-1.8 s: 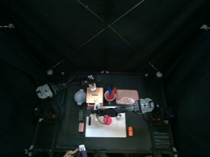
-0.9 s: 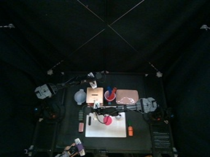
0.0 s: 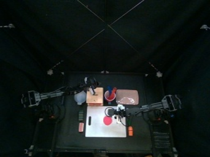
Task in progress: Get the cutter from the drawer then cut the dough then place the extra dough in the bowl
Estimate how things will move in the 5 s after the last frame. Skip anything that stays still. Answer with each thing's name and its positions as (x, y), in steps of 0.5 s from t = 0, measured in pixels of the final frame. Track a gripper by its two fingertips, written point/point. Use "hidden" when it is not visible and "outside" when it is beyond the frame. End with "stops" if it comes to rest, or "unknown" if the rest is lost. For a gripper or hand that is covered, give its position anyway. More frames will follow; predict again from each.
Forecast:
round metal cutter: hidden (118, 116) hidden hidden hidden hidden hidden hidden hidden (108, 120) (108, 120)
robot's left gripper: (99, 81)/(100, 84) (98, 94)/(99, 97) (95, 105)/(96, 109) (94, 108)/(94, 111) (95, 110)/(95, 113) stops
robot's right gripper: (112, 118)/(112, 113) (117, 120)/(117, 112) (117, 118)/(117, 112) (115, 119)/(115, 115) (109, 122)/(109, 118) (106, 122)/(106, 118) (106, 122)/(106, 118) (106, 122)/(106, 118) (106, 122)/(106, 118) (106, 122)/(106, 117) (105, 123)/(105, 115)

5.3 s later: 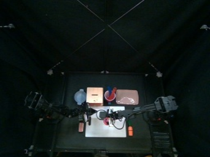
robot's left gripper: (96, 110)/(97, 114) (101, 113)/(101, 120) (105, 117)/(104, 124) (105, 117)/(105, 124) (105, 115)/(106, 122) (106, 115)/(106, 122) (106, 116)/(106, 123) (106, 116)/(106, 123) (106, 117)/(106, 124) (106, 118)/(105, 123) (105, 119)/(105, 123)
robot's right gripper: (106, 122)/(106, 114) (112, 122)/(110, 113) (113, 121)/(111, 112) (111, 125)/(111, 117) (108, 125)/(108, 117) (110, 126)/(110, 118) (110, 126)/(110, 118) (110, 124)/(110, 118) (109, 124)/(109, 118) stops

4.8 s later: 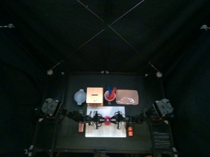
robot's left gripper: (105, 119)/(105, 123) (105, 120)/(105, 124) (105, 121)/(104, 125) (104, 122)/(104, 126) (104, 123)/(104, 127) (104, 123)/(103, 127) (103, 123)/(103, 127) (103, 124)/(102, 128) (102, 124)/(102, 128) (103, 123)/(103, 127) (103, 121)/(103, 126)
robot's right gripper: (109, 123)/(109, 118) (109, 123)/(110, 120) (111, 125)/(111, 122) (112, 126)/(112, 123) (112, 126)/(111, 123) (112, 126)/(112, 123) (112, 126)/(112, 123) (112, 126)/(112, 123) (111, 125)/(111, 122) (111, 124)/(111, 121) (110, 124)/(110, 121)

